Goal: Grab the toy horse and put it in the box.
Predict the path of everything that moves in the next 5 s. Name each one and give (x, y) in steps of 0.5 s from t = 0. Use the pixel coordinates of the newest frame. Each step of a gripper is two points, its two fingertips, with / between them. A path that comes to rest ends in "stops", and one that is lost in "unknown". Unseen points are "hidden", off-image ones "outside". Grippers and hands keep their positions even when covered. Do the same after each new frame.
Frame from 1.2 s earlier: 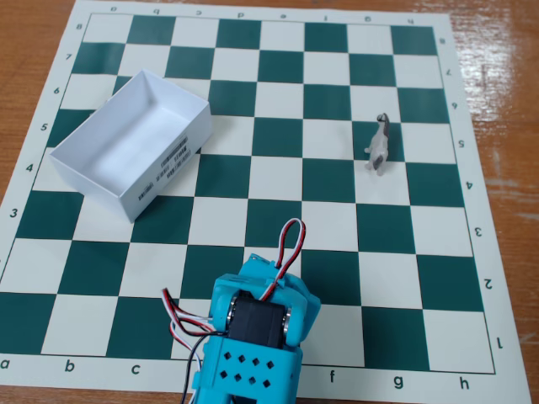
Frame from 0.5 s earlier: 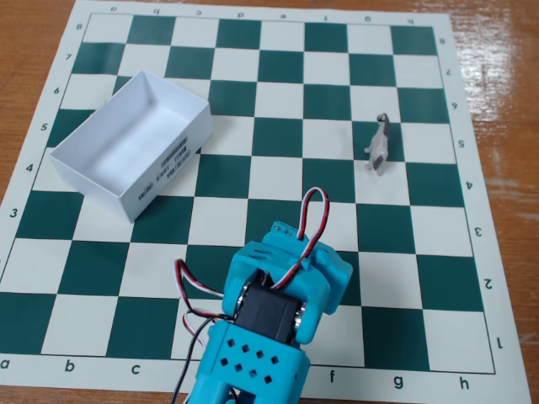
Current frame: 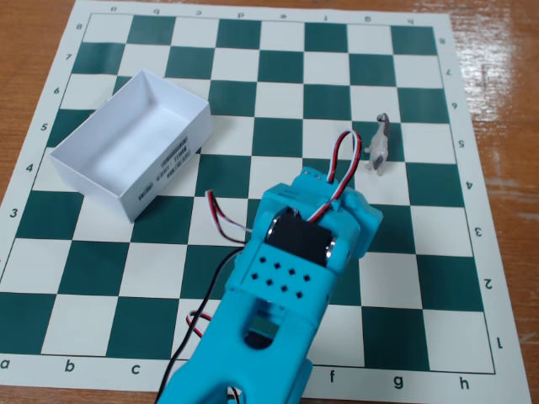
gripper: (285, 331)/(285, 331) (320, 249)/(320, 249) (319, 262)/(331, 244) (338, 248)/(350, 228) (353, 236)/(364, 215) (338, 229)/(347, 209) (338, 237)/(342, 230) (323, 236)/(326, 230) (246, 192)/(246, 184) (187, 230)/(185, 221) (179, 232)/(178, 226)

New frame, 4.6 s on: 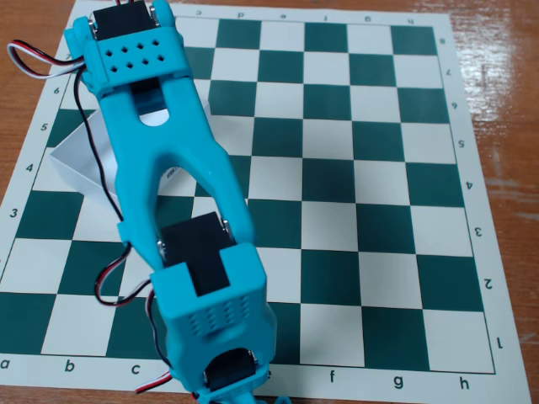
gripper: (184, 232)/(183, 224) (178, 229)/(177, 223) (185, 228)/(184, 204) (195, 229)/(195, 227) (244, 293)/(244, 293) outside outside stops

